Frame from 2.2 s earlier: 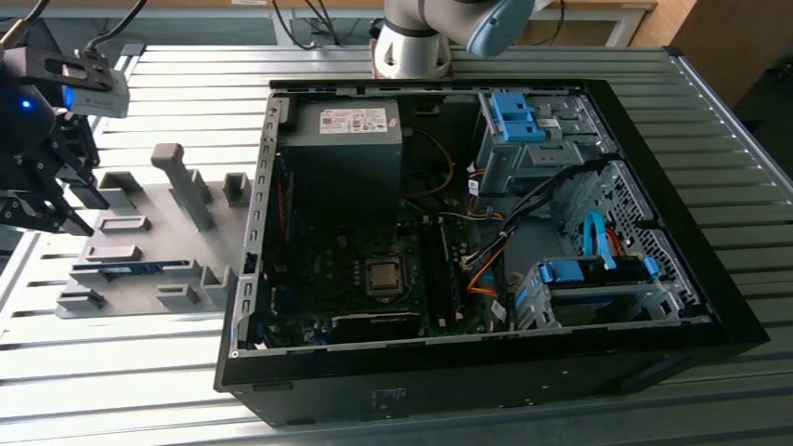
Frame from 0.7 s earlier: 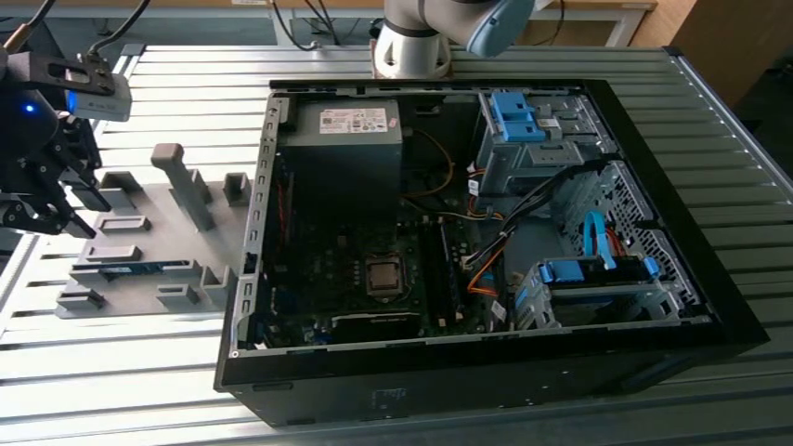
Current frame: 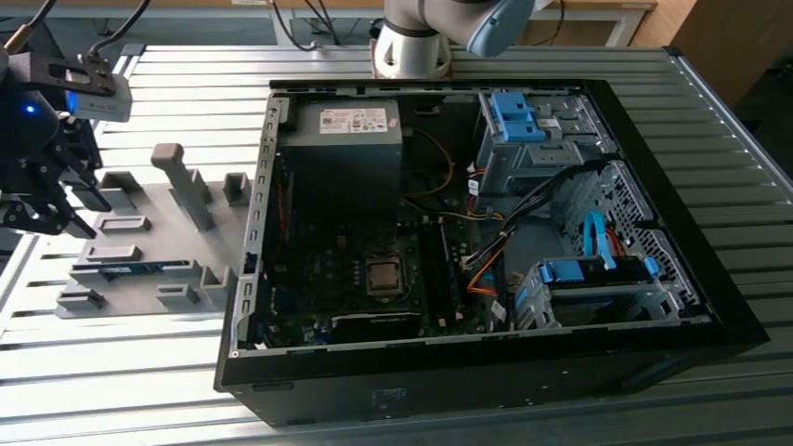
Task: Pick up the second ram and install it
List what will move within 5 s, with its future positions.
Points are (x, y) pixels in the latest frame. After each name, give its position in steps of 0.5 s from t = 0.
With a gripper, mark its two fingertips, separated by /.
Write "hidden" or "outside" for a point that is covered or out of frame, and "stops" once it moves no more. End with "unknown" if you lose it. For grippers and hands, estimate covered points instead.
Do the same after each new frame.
gripper: (103, 214)/(89, 238) (105, 220)/(92, 244) (108, 226)/(96, 251) (110, 229)/(99, 253) stops

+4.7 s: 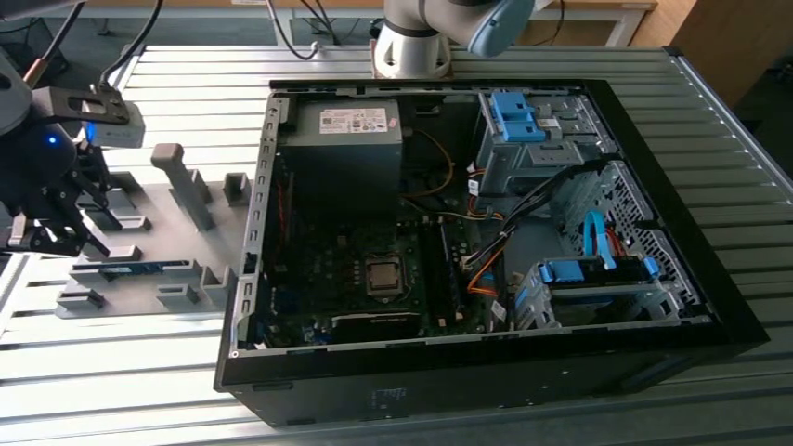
gripper: (113, 232)/(102, 257) (113, 233)/(102, 257) (114, 233)/(103, 258) (114, 233)/(103, 258) (115, 235)/(104, 259) (118, 238)/(107, 263) (121, 242)/(110, 266) stops

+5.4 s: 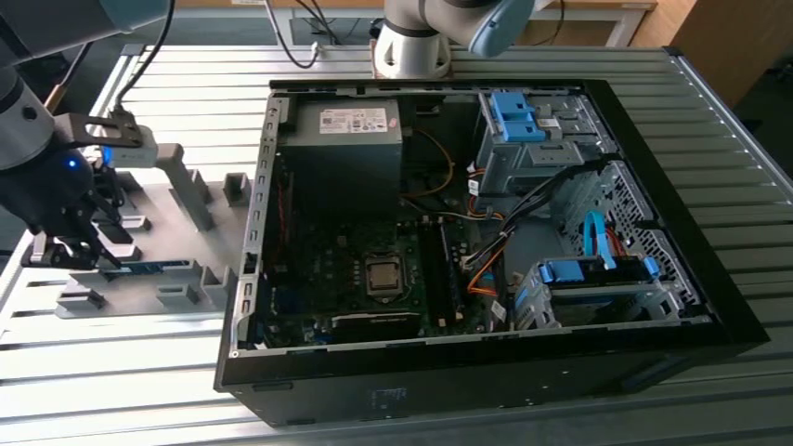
gripper: (124, 245)/(113, 269) (124, 246)/(114, 269) (125, 248)/(115, 271) (127, 250)/(117, 274) (129, 253)/(119, 276) (131, 255)/(121, 278) stops

